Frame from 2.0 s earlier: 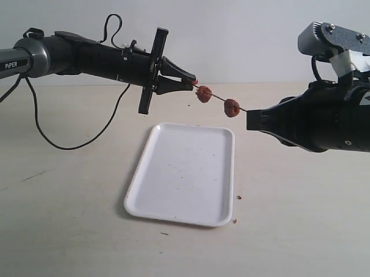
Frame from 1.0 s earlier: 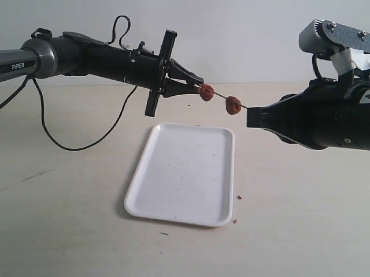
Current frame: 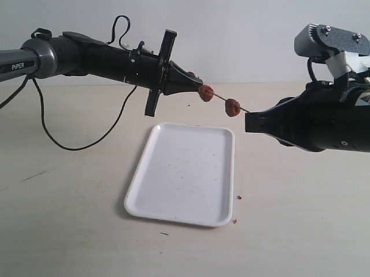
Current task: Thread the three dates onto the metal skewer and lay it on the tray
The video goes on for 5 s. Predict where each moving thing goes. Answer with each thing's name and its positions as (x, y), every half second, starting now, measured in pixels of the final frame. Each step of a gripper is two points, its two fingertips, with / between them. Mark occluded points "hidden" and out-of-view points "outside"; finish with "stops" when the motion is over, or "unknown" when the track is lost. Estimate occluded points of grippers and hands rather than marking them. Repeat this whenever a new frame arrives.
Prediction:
thin metal skewer: (246, 110) (240, 101) (234, 99) (228, 98) (243, 101) (258, 103) (247, 107) (241, 114) (238, 118) hidden hidden
whole red date: (232, 107) (229, 100) (223, 97) (218, 96) (234, 100) (250, 103) (239, 105) (234, 109) (230, 111) hidden hidden
whole red date: (206, 93) (206, 90) (205, 89) (203, 89) (220, 94) (236, 98) (226, 98) (221, 100) (217, 102) hidden hidden
torn red date: (193, 78) (193, 77) hidden hidden hidden hidden (210, 91) (206, 90) (201, 95) (193, 110) (186, 124)
robot's left gripper: (204, 89)/(205, 85) (206, 89)/(208, 83) (207, 87)/(209, 82) (206, 88)/(208, 83) (203, 95)/(209, 78) (197, 97)/(205, 74) (156, 69)/(157, 69) (107, 13)/(108, 13) outside outside outside
robot's right gripper: (256, 123)/(257, 123) (250, 111)/(251, 110) (246, 111)/(247, 111) (237, 107)/(239, 107) (238, 111)/(239, 111) (269, 108)/(270, 108) (261, 113)/(262, 113) (226, 109)/(227, 110) (238, 145)/(239, 144) (225, 177)/(226, 176) (204, 187)/(205, 187)

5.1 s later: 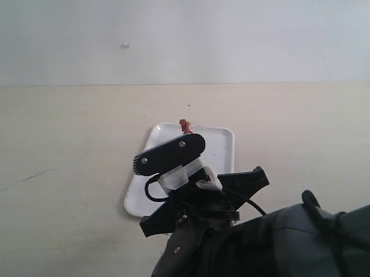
thin metal skewer: hidden (202, 193) (199, 201) (198, 204) stops
whole red date: hidden (191, 168) hidden (182, 167) stops
torn red date: (185, 126) (180, 137) (171, 140) (170, 142) stops
robot's right gripper: (202, 186)/(203, 186) (190, 199)/(202, 193) (194, 201)/(238, 183) (309, 84)/(336, 80) outside outside outside outside outside outside outside

